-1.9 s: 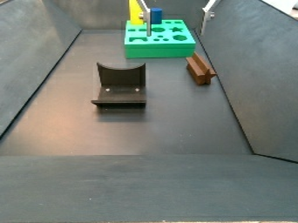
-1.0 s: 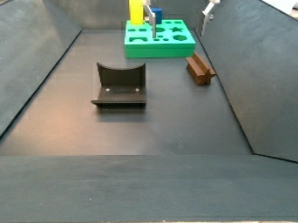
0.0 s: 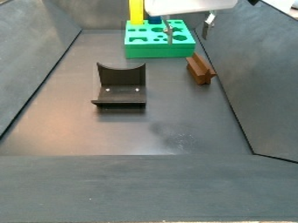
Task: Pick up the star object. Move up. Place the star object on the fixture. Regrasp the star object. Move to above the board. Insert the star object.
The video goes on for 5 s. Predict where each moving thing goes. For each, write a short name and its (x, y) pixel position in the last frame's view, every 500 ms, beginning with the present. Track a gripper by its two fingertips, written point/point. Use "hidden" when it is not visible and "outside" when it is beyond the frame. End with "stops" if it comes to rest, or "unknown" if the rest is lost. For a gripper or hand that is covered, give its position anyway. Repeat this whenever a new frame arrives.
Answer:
brown star peg: (201, 68) (201, 68) (201, 68) (204, 69) (204, 69) (207, 69) (205, 69) (205, 65) (207, 57) (209, 46) (213, 32)
gripper: (171, 43)/(201, 39) (175, 47)/(202, 44) (178, 59)/(203, 54) (190, 66)/(215, 61) (189, 64)/(213, 60) (193, 66)/(204, 64) (191, 66)/(202, 64) (190, 66)/(201, 64) (192, 54)/(204, 52) (193, 45)/(205, 44) (196, 33)/(208, 31)

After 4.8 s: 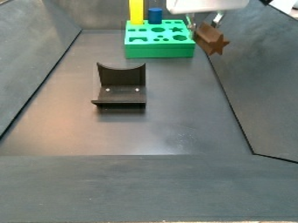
brown star peg: (211, 39) (215, 23) (214, 13) (202, 14) (186, 18) (167, 23) (148, 28) (132, 31) (123, 38) (120, 60) (119, 79)
gripper: (195, 38)/(207, 36) (197, 24)/(210, 23) (198, 9)/(212, 9) (189, 12)/(205, 13) (174, 15)/(192, 18) (156, 19)/(174, 22) (139, 21)/(157, 23) (124, 21)/(142, 22) (111, 21)/(129, 21) (113, 50)/(129, 50) (112, 65)/(127, 65)

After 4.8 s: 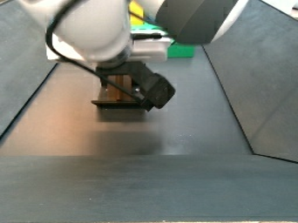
gripper: (113, 65)/(128, 64) (112, 65)/(127, 65) (101, 62)/(135, 62) (96, 38)/(134, 37) (94, 13)/(134, 12) (98, 7)/(136, 4) (98, 10)/(137, 5) (98, 10)/(137, 6) (98, 9)/(139, 6) (98, 7)/(140, 4) (97, 6)/(139, 2)

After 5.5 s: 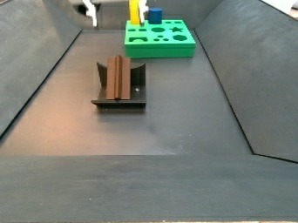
brown star peg: (119, 78) (119, 78) (119, 78) (119, 78) (118, 67) (115, 37) hidden hidden hidden hidden hidden
gripper: (101, 29)/(140, 27) (103, 55)/(139, 53) (105, 74)/(139, 73) (105, 75)/(139, 74) (112, 63)/(128, 63) (110, 38)/(127, 39) (108, 5)/(127, 6) outside outside outside outside

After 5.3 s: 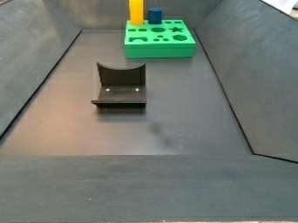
brown star peg: hidden hidden hidden hidden hidden (174, 0) (176, 1) (177, 5) (178, 9) (178, 11) (179, 12)
gripper: outside outside outside outside outside outside outside outside (175, 0)/(185, 3) (177, 4)/(186, 7) (177, 5)/(186, 8)

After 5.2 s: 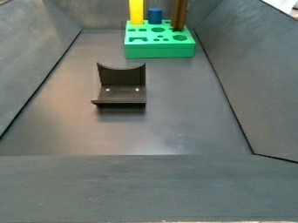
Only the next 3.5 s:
brown star peg: (179, 13) (179, 14) (179, 15) (177, 15) (176, 16) (178, 17) (181, 20) (184, 21)
green shape board: (160, 39) (160, 39) (160, 39) (159, 39) (158, 39) (159, 39) (163, 40) (167, 40)
gripper: (176, 5)/(185, 8) (176, 6)/(186, 9) (176, 7)/(185, 10) (174, 7)/(183, 10) (173, 8)/(182, 11) (174, 12)/(184, 14) (178, 14)/(187, 16) (180, 15)/(190, 17)

